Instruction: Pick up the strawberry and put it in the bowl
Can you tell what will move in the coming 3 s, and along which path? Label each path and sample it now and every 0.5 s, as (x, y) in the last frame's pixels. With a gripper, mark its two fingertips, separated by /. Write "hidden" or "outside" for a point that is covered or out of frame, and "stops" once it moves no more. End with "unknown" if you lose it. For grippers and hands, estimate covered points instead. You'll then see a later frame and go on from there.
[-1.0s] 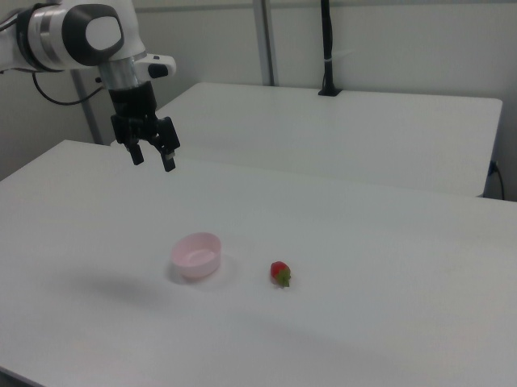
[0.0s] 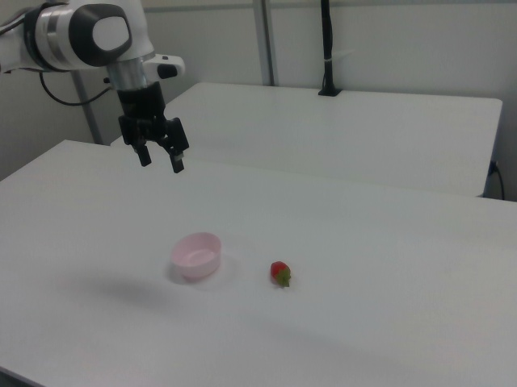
red strawberry: (280, 273) (280, 273) (280, 273) (280, 273) (279, 271) (265, 263) (219, 240)
gripper: (177, 171)/(147, 166) (230, 185)/(193, 181) (282, 225)/(240, 226) (294, 255)/(254, 258) (288, 275)/(268, 277) (281, 267)/(262, 269) (223, 234)/(205, 235)

